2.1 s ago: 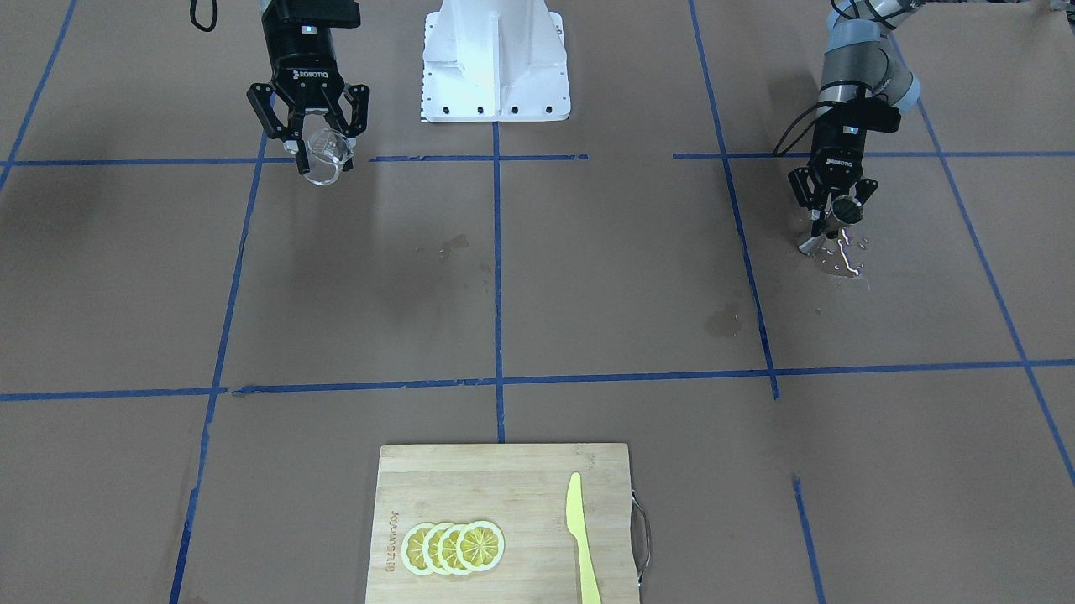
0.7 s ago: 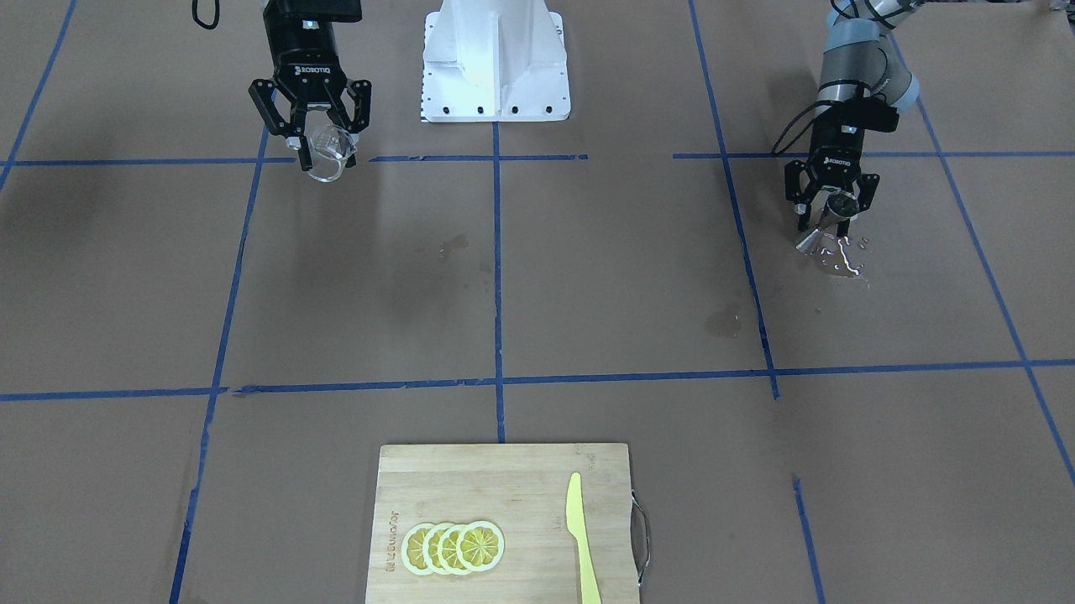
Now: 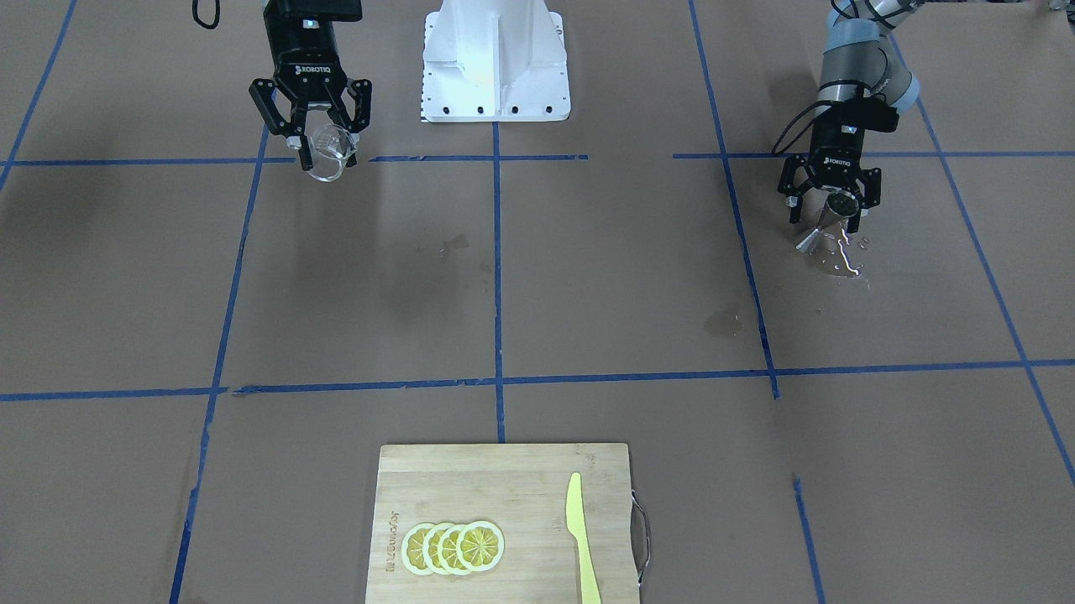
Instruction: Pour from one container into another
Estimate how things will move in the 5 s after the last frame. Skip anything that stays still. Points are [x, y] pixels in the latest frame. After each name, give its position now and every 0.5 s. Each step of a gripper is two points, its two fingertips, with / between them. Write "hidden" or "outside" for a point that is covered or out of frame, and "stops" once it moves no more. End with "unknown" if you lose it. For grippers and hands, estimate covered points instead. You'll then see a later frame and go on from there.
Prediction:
clear glass cup: [329, 154] [328, 155] [327, 156] [322, 159] [300, 177] [244, 205] [192, 232] [202, 232] [211, 233] stops
robot's left gripper: [848, 231]/[795, 220] [859, 210]/[807, 195] [872, 187]/[823, 168] [935, 175]/[886, 155] [1041, 210]/[981, 192] outside/[1016, 203] outside/[1033, 191] outside/[1041, 180] stops
robot's right gripper: [348, 168]/[309, 172] [348, 169]/[309, 172] [348, 169]/[309, 172] [344, 174]/[304, 178] [322, 194]/[284, 199] [254, 224]/[217, 230] [208, 253]/[173, 258] [231, 252]/[198, 258] stops

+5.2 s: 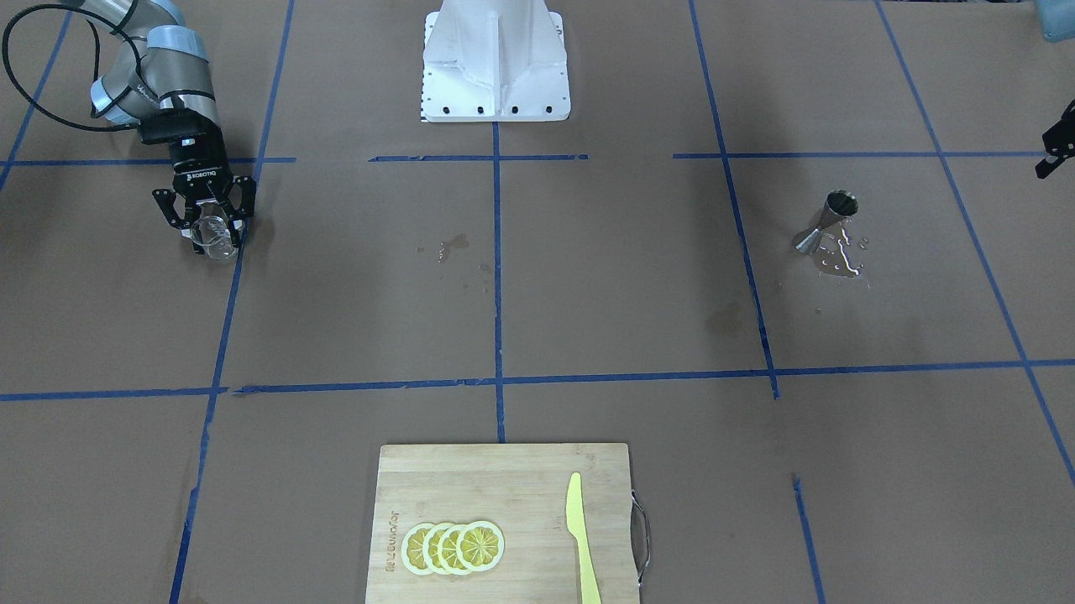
robot's left gripper: outside/[1042, 174] outside/[1043, 172] outside/[1042, 170] outside/[1043, 170] outside/[1043, 170] outside/[1044, 173] outside/[1044, 175] outside/[1043, 176] outside/[1037, 172] outside/[1044, 148] outside
robot's right gripper: [237, 255]/[203, 261] [240, 252]/[198, 260] [248, 245]/[200, 255] [237, 217]/[179, 235] [216, 178]/[161, 202] [166, 168]/[113, 194] [86, 194]/[26, 220] outside outside outside outside

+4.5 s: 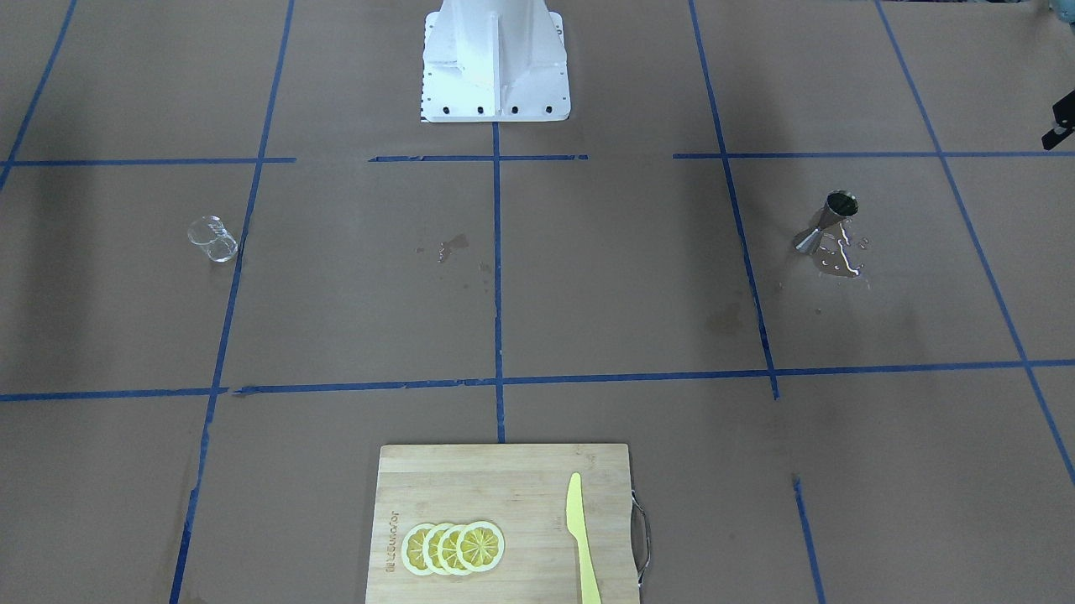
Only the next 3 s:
robot's left gripper: outside/[1046, 148] outside outside outside outside outside outside

